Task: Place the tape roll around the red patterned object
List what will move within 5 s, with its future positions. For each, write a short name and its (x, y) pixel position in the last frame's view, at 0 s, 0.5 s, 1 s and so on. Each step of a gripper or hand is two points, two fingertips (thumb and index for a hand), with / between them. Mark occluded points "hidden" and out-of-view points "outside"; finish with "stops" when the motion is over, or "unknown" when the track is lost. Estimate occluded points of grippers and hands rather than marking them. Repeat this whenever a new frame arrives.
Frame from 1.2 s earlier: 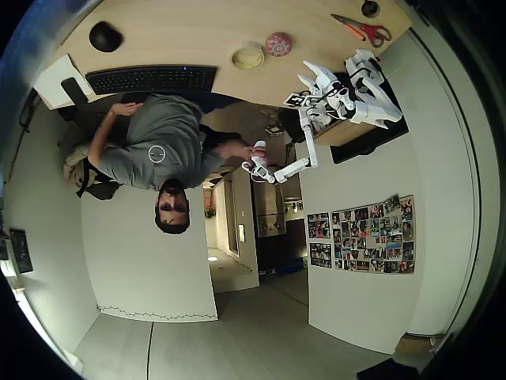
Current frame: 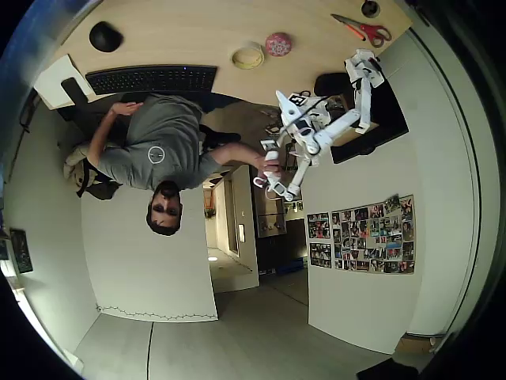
masking tape roll: (247, 55) (247, 55) (247, 55) (247, 55) (247, 55) (249, 56) (252, 56) (258, 56) (264, 81) (284, 82) (299, 64)
red patterned round tin: (278, 44) (278, 44) (278, 44) (278, 44) (278, 44) (278, 44) (280, 44) (293, 39) stops
white robot gripper: (277, 91)/(279, 104) (293, 95)/(291, 109) (272, 86)/(271, 100) (257, 73)/(257, 87) (255, 66)/(254, 80) (257, 62)/(255, 75) (258, 60)/(256, 71) (257, 64)/(256, 71) (264, 88)/(265, 94) (284, 89)/(285, 96) (298, 73)/(297, 80)
human hand on the right: (261, 177)/(277, 169) (262, 172)/(279, 164) (246, 168)/(262, 161) (237, 163)/(253, 155) (234, 157)/(252, 149) (233, 152)/(252, 145) (234, 150)/(252, 144) (239, 157)/(255, 148) (256, 171)/(271, 167) (262, 164)/(278, 158) (265, 153)/(281, 145)

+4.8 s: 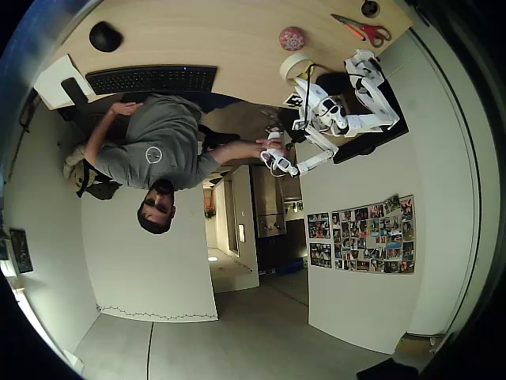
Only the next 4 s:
masking tape roll: (296, 69) (304, 55) (304, 47) (299, 46) (296, 45) (290, 44) (290, 36) stops
white robot gripper: (296, 78)/(296, 84) (301, 65)/(299, 71) (300, 58)/(296, 63) (295, 57)/(291, 62) (292, 56)/(288, 62) (286, 60)/(281, 67) (289, 65)/(281, 79) (304, 75)/(293, 90) (319, 70)/(304, 85)
human hand on the right: (266, 154)/(281, 146) (263, 150)/(281, 142) (256, 148)/(273, 142) (255, 148)/(272, 142) (251, 150)/(269, 142) (248, 155)/(267, 147) (255, 164)/(274, 155) (267, 169)/(286, 158) (274, 166)/(291, 155)

